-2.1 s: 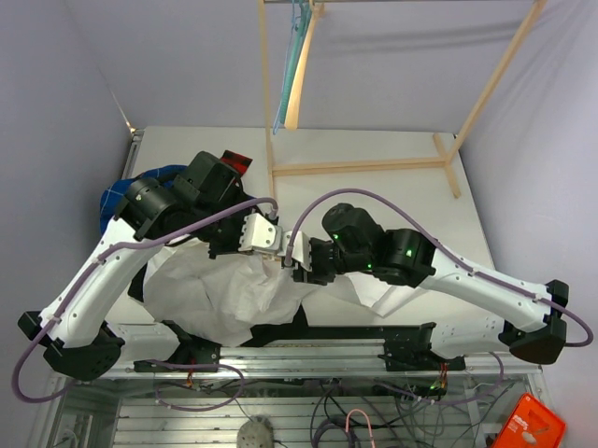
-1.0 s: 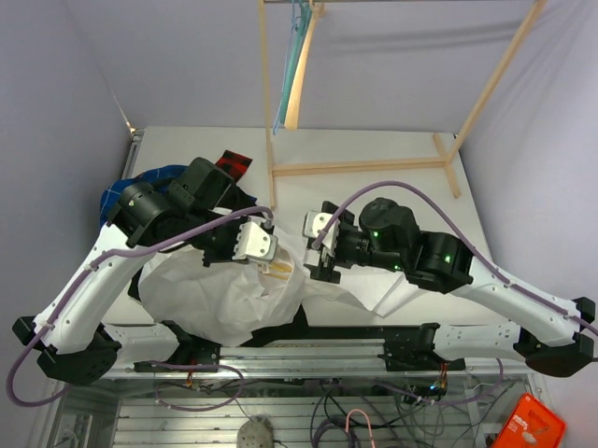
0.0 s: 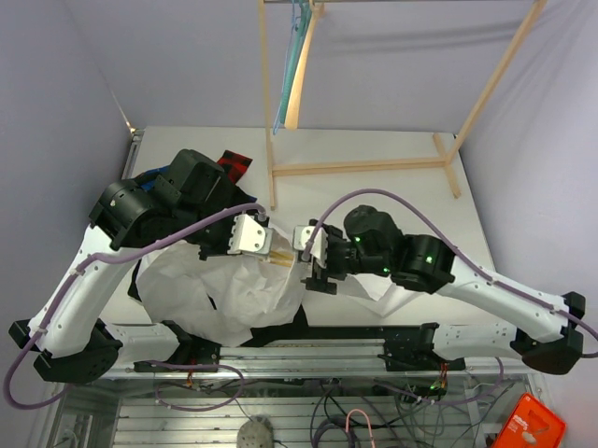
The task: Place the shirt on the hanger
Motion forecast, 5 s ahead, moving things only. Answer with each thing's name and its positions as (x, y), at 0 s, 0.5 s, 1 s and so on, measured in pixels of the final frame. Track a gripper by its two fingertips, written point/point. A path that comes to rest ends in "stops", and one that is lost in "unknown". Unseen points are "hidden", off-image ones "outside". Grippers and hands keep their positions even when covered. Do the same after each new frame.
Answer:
white shirt: (255, 285) (259, 285) (262, 285) (264, 283) (266, 280) (274, 278) (279, 278) (279, 276) (278, 275) (280, 271) (319, 239)
yellow hanger: (268, 256) (272, 259) (280, 259) (283, 257) (288, 244) (303, 238) (312, 238) (317, 238) (317, 238) (318, 231) (363, 179)
robot's left gripper: (248, 250)/(248, 252) (254, 258)/(253, 260) (266, 259)/(265, 262) (272, 257)/(271, 260) (260, 216)/(256, 258) (223, 209)/(227, 251) (224, 221)/(225, 236) (196, 209)/(199, 237) (185, 220)/(185, 220) (170, 169)/(185, 206) (146, 113)/(183, 134)
robot's right gripper: (301, 279)/(304, 245) (299, 271)/(299, 269) (309, 277)/(309, 274) (303, 274)/(303, 271) (303, 253)/(303, 251) (325, 252)/(326, 250) (335, 257)/(336, 255) (344, 255)/(345, 253) (345, 258)/(346, 255) (343, 253)/(344, 250) (393, 210)/(395, 208)

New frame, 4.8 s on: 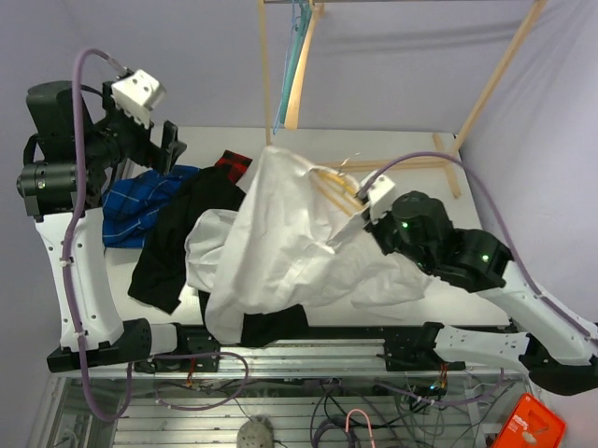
white shirt: (296, 249) (370, 217) (378, 219) (367, 231) (363, 233) (363, 235) (363, 235) (362, 236) (362, 238) (363, 241) (364, 243)
yellow hanger: (335, 189) (426, 156) (395, 164) (337, 169) (325, 170) (325, 173) (325, 176) (322, 180) (320, 187) stops
robot's left gripper: (150, 120)/(185, 144) (146, 117)/(184, 135) (208, 61)/(225, 81) (307, 104)/(332, 130) (285, 122)/(321, 141) (295, 126)/(330, 146) (303, 134)/(338, 152) (332, 155)/(332, 155) (326, 166)/(326, 166) (317, 167)/(317, 167) (311, 166)/(336, 150)
robot's right gripper: (368, 223)/(370, 221) (440, 206)/(443, 206) (407, 206)/(410, 205) (358, 213)/(360, 212) (355, 207)/(357, 206) (357, 212)/(359, 211) (354, 213)/(356, 211) (350, 216)/(352, 214) (349, 221)/(351, 220) (343, 222)/(344, 221) (343, 222)/(345, 221)

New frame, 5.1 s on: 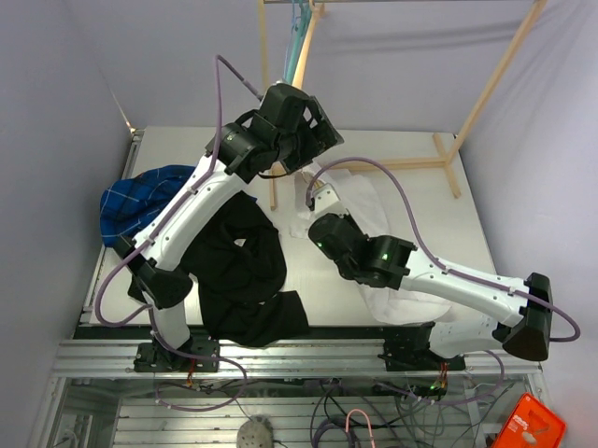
white shirt: (364, 243) (374, 217) (383, 192) (390, 137) (399, 114) (410, 109) (415, 108) (409, 109) (403, 114) (401, 149) (398, 182)
yellow hanger: (320, 189) (364, 148) (408, 106) (432, 46) (455, 21) (480, 18) (490, 16) (476, 18) (459, 27) (436, 90) (410, 150)
robot's left gripper: (312, 159)/(341, 140) (291, 58)/(324, 40) (141, 31)/(201, 32) (166, 96)/(209, 110) (172, 106)/(212, 119) (175, 108)/(213, 121) (180, 109)/(218, 123) (181, 110)/(218, 124) (186, 113)/(221, 126) (232, 83)/(261, 118) (313, 114)/(312, 152)
robot's right gripper: (341, 223)/(343, 222) (386, 195)/(388, 194) (411, 149)/(414, 149) (435, 81)/(437, 80) (460, 70)/(462, 70) (467, 66)/(469, 66) (475, 61)/(476, 61) (465, 65)/(467, 65) (448, 76)/(450, 76) (429, 136)/(431, 136) (408, 202)/(410, 201)

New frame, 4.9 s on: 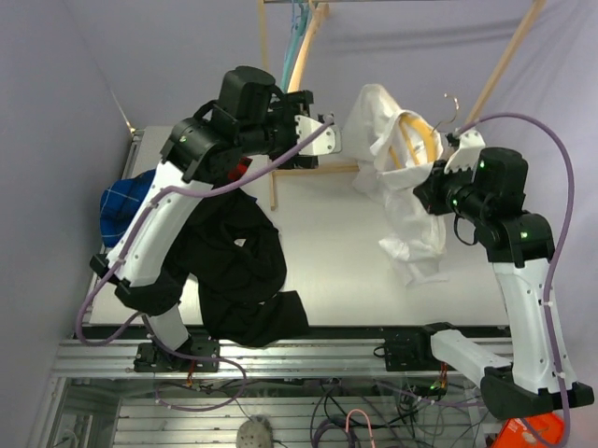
white shirt: (400, 177) (387, 203) (382, 218) (370, 225) (367, 226) (368, 228) (366, 228) (363, 227) (364, 226) (349, 197) (345, 213)
yellow hanger: (416, 143) (383, 182) (366, 195) (348, 203) (344, 204) (340, 208) (337, 203) (336, 195) (320, 175) (325, 139) (324, 163)
teal plastic hanger: (293, 56) (291, 55) (290, 53) (290, 52) (290, 52) (290, 51) (290, 51) (290, 50) (290, 50) (299, 44) (308, 43)
blue wire hanger: (286, 65) (284, 64) (282, 62) (282, 61) (282, 61) (282, 60) (282, 59) (282, 59) (283, 58) (292, 53) (301, 53)
robot's left gripper: (305, 111)/(308, 150) (336, 121)/(327, 161) (338, 172)/(322, 206) (335, 169)/(319, 202) (329, 170)/(315, 205) (316, 199)/(316, 199) (313, 185)/(310, 191) (319, 190)/(313, 204) (309, 164)/(304, 180) (308, 131)/(306, 145) (315, 142)/(309, 154)
robot's right gripper: (415, 190)/(416, 189) (388, 238)/(389, 237) (380, 237)/(382, 236) (365, 246)/(366, 245) (364, 246)/(365, 244) (364, 243)/(365, 242) (362, 234)/(364, 232) (355, 232)/(356, 230) (360, 233)/(370, 219) (361, 225)/(372, 208) (352, 218)/(361, 205)

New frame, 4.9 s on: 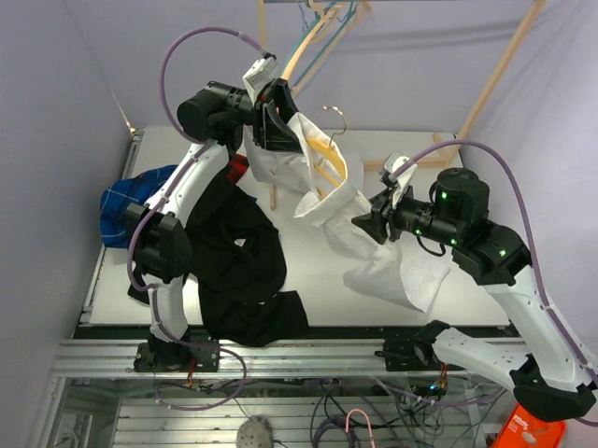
white shirt: (346, 213) (343, 219) (336, 223) (332, 224) (338, 222) (351, 219) (380, 212) (408, 178) (414, 148) (409, 126) (408, 119)
yellow hanger: (324, 162) (323, 171) (321, 179) (322, 181) (342, 172) (376, 160) (422, 147) (462, 98) (448, 48) (444, 21) (452, 22)
light wooden hanger: (313, 46) (310, 49) (305, 52) (306, 55) (317, 55) (331, 56) (328, 56) (331, 55) (330, 56) (318, 56) (309, 55)
teal plastic hanger: (308, 43) (306, 45) (301, 50) (300, 53) (307, 53) (315, 52) (313, 51) (320, 51) (319, 53) (307, 55) (300, 55)
blue wire hanger: (301, 52) (298, 55) (293, 59) (294, 62) (298, 63) (298, 65) (300, 66) (307, 64) (303, 65) (296, 66) (293, 65)
robot's left gripper: (316, 141)/(310, 153) (314, 143)/(307, 155) (314, 142)/(307, 153) (311, 146)/(310, 146) (313, 132)/(297, 160) (343, 171)/(324, 191) (281, 134)/(268, 159) (179, 123)/(184, 138) (167, 129)/(175, 143) (154, 125)/(161, 133) (154, 126)/(161, 133)
robot's right gripper: (353, 218)/(363, 204) (343, 229)/(351, 213) (329, 246)/(333, 233) (331, 242)/(332, 241) (376, 216)/(377, 215) (395, 221)/(397, 220) (437, 219)/(439, 219) (453, 169)/(455, 170) (448, 117)/(450, 117) (448, 83)/(450, 83) (455, 86)/(457, 86)

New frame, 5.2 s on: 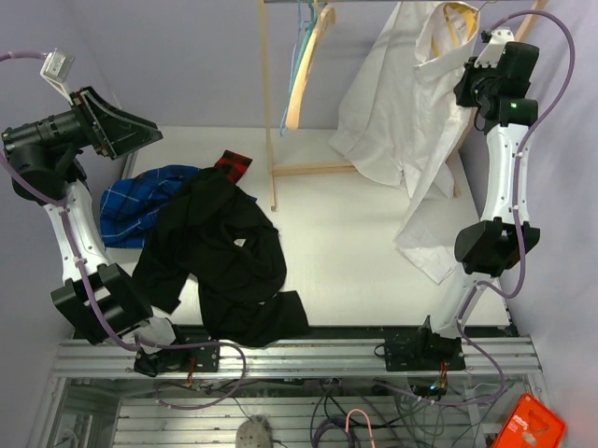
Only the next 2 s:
white shirt: (409, 119) (412, 117) (416, 114) (421, 114) (422, 114)
yellow hanger: (455, 25) (454, 30) (453, 37) stops
blue wire hanger: (292, 65) (285, 62) (285, 60) stops
robot's left gripper: (154, 127)/(161, 133) (154, 127)/(161, 133) (160, 130)/(166, 136) (157, 135)/(168, 150) (85, 152)/(119, 160)
robot's right gripper: (454, 90)/(456, 90) (452, 93)/(457, 93) (454, 90)/(494, 92) (502, 81)/(552, 90) (338, 190)/(373, 193)

